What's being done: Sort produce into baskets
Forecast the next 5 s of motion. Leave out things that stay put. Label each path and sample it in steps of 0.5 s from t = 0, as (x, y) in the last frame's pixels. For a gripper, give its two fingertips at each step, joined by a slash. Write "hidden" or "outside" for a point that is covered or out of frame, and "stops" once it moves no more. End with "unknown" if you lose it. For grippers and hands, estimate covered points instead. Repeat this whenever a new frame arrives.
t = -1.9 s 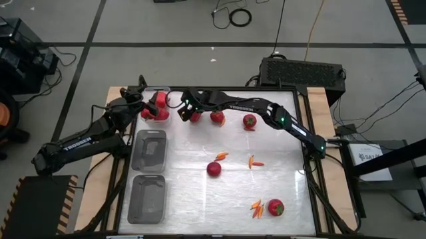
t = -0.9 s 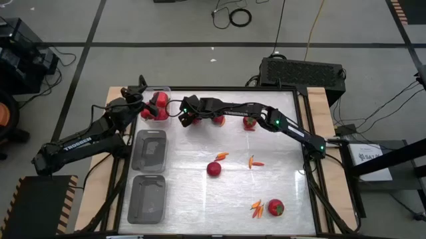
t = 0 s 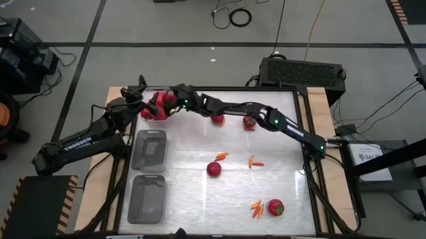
red bell pepper: (170, 101) (165, 105) (161, 110) (160, 112) (160, 113) (160, 113) (160, 113) (160, 113) (160, 113) hidden (160, 113)
robot's left gripper: (147, 85)/(159, 92) (147, 84)/(158, 91) (147, 83)/(158, 90) (147, 83)/(158, 90) (147, 84)/(158, 90) (158, 88)/(167, 97) (182, 107)/(185, 118) (203, 120)/(205, 132) (217, 116)/(222, 127) (217, 104)/(224, 113) (218, 101)/(225, 110)
robot's right gripper: (162, 99)/(172, 92) (158, 98)/(167, 92) (155, 112)/(162, 104) (154, 113)/(162, 101) (161, 103)/(170, 92) (194, 95)/(204, 84) (219, 117)/(224, 100) (227, 137)/(229, 119) (248, 126)/(258, 115) (253, 130)/(263, 119) (251, 130)/(260, 119)

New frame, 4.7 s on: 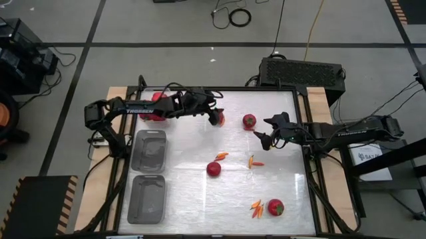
red tomato: (217, 116) (217, 116) (217, 116) (217, 116) (217, 116) (217, 117) (217, 118) (215, 116) (194, 129) (168, 140) hidden
robot's left gripper: (216, 100)/(224, 108) (217, 103)/(225, 111) (218, 105)/(223, 115) (220, 104)/(226, 115) (217, 104)/(225, 117) (215, 109)/(222, 121) (214, 111)/(221, 122) (214, 109)/(219, 120) (195, 120)/(198, 134) (166, 135)/(171, 148) (153, 140)/(160, 151)
robot's right gripper: (253, 132)/(263, 120) (251, 130)/(260, 119) (250, 130)/(260, 118) (250, 130)/(260, 118) (250, 130)/(260, 118) (250, 130)/(260, 118) (250, 131)/(259, 119) (249, 130)/(259, 119) (249, 130)/(259, 120) (248, 130)/(257, 119) (244, 130)/(253, 119)

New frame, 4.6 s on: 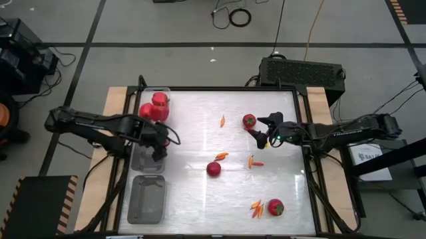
red tomato: (162, 142) hidden hidden hidden hidden hidden hidden hidden (153, 149) (155, 150) (156, 150)
robot's left gripper: (161, 137)/(167, 149) (153, 140)/(159, 151) (158, 137)/(164, 149) (157, 137)/(165, 148) (156, 137)/(164, 148) (159, 136)/(163, 150) (159, 138)/(162, 151) (157, 138)/(160, 151) (157, 135)/(160, 151) (198, 146)/(195, 164) (217, 164)/(211, 182)

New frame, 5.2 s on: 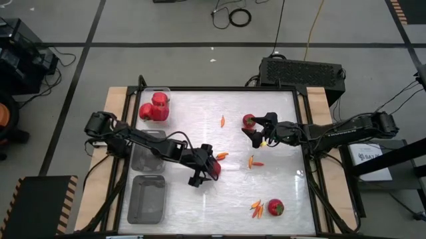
red tomato: (214, 169) (214, 169) (213, 168) (210, 168) hidden hidden hidden hidden hidden hidden (147, 141)
robot's left gripper: (218, 162)/(212, 179) (219, 161)/(213, 177) (219, 162)/(213, 177) (209, 157)/(205, 170) (168, 131)/(170, 144) (153, 138)/(157, 151) (147, 140)/(153, 152) (148, 135)/(153, 148) (148, 134)/(155, 148) (155, 138)/(160, 154) (195, 139)/(196, 157)

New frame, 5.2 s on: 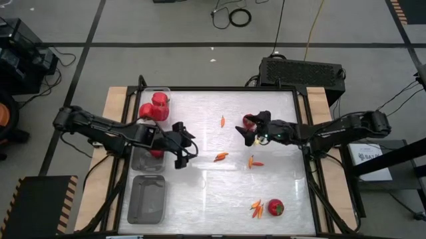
red tomato: (249, 121) hidden hidden hidden hidden hidden hidden (164, 155) (151, 157) (155, 163) (155, 163)
robot's left gripper: (196, 138)/(197, 156) (185, 111)/(190, 129) (178, 98)/(187, 113) (179, 99)/(188, 115) (179, 99)/(188, 115) (178, 99)/(187, 115) (176, 98)/(186, 113) (176, 98)/(186, 113) (175, 98)/(186, 113) stops
robot's right gripper: (235, 127)/(245, 117) (241, 116)/(255, 109) (240, 119)/(254, 113) (240, 124)/(255, 118) (242, 124)/(253, 119) (229, 120)/(239, 114) (191, 143)/(195, 132) (162, 161)/(163, 147) (147, 162)/(149, 149) (149, 165)/(150, 148) (173, 163)/(172, 146)

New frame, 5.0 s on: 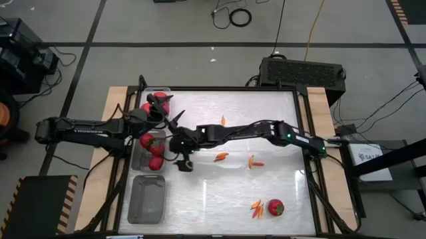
red tomato: (276, 207) (276, 207) (276, 207) hidden hidden hidden hidden hidden hidden (199, 163) (171, 156)
robot's left gripper: (174, 95)/(185, 110) (173, 95)/(185, 110) (175, 98)/(185, 113) (176, 99)/(186, 114) (178, 103)/(187, 117) (178, 104)/(187, 117) (178, 104)/(187, 118) (178, 104)/(187, 118) (178, 105)/(187, 120) (174, 103)/(184, 117) (155, 94)/(170, 102)
robot's right gripper: (173, 163)/(172, 146) (213, 167)/(216, 151) (241, 185)/(243, 166) (280, 215)/(283, 196) (279, 219)/(280, 199) (276, 219)/(276, 199) (274, 218)/(274, 199) (275, 218)/(275, 202) (274, 205)/(274, 190) (215, 176)/(214, 161) (164, 165)/(163, 149)

